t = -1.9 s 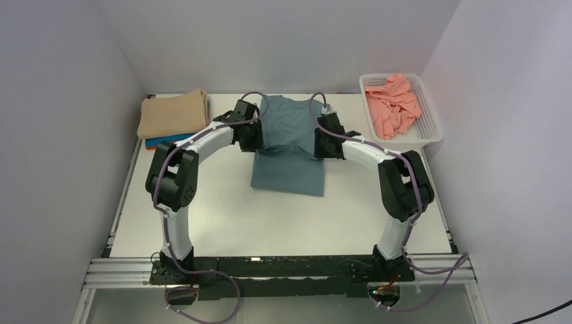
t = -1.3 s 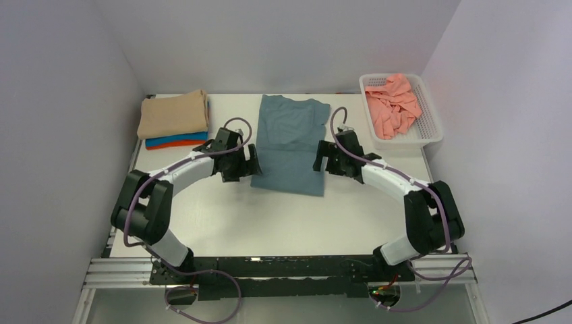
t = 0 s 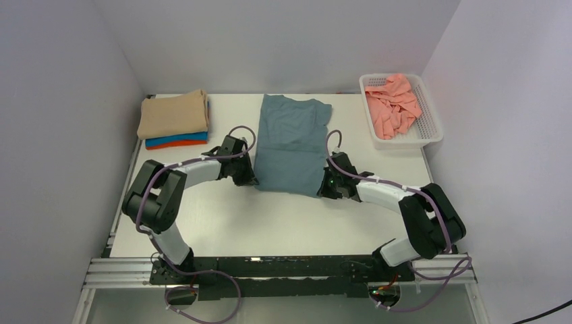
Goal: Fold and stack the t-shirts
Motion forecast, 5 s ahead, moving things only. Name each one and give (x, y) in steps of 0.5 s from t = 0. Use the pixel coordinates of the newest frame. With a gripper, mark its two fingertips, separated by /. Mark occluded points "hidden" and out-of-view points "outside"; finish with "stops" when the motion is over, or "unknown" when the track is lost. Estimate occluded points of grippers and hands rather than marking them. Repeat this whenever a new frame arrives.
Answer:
grey-blue t-shirt: (291, 145) (286, 164) (281, 185) (283, 171) (284, 167) (285, 164) (286, 162) (286, 162) (284, 170) (279, 189) (279, 189)
robot's left gripper: (258, 183)/(258, 183) (242, 213)/(242, 213) (236, 217)/(236, 217) (242, 165)/(242, 165) (247, 143)/(247, 143) (251, 140)/(251, 140) (243, 132)/(263, 124) (267, 134)/(284, 128) (262, 140)/(279, 133) (251, 162)/(270, 156) (235, 178)/(256, 174)
robot's right gripper: (318, 194)/(318, 194) (313, 216)/(313, 216) (314, 223)/(314, 223) (325, 173)/(325, 173) (325, 149)/(325, 149) (322, 143)/(322, 143) (317, 123)/(336, 129) (296, 134)/(311, 141) (296, 131)/(310, 141) (294, 153)/(313, 160) (341, 147)/(360, 160)

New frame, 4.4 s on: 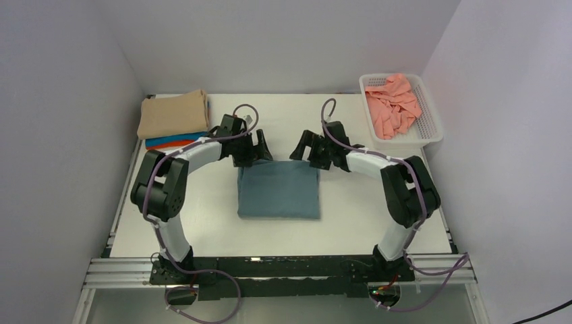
grey-blue t-shirt: (279, 189) (279, 189) (279, 189) (284, 184) (251, 152) (220, 122) (200, 102) (198, 95) (192, 96) (180, 108) (176, 112)
robot's left gripper: (252, 163)/(272, 157) (236, 171)/(258, 167) (243, 185)/(260, 183) (258, 174)/(258, 174) (226, 130)/(226, 130) (198, 94)/(198, 95) (191, 78)/(191, 78) (192, 68)/(192, 68) (179, 64)/(180, 64) (156, 88)/(157, 88) (133, 89)/(159, 89)
robot's right gripper: (291, 156)/(309, 163) (338, 144)/(357, 155) (342, 156)/(362, 168) (343, 156)/(364, 169) (345, 155)/(366, 165) (347, 156)/(370, 166) (349, 156)/(372, 167) (350, 156)/(373, 167) stops

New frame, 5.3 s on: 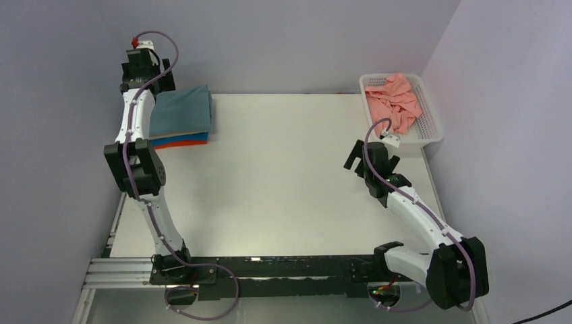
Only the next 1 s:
robot's left gripper: (142, 88)/(168, 84) (192, 135)/(216, 129) (200, 172)/(222, 166)

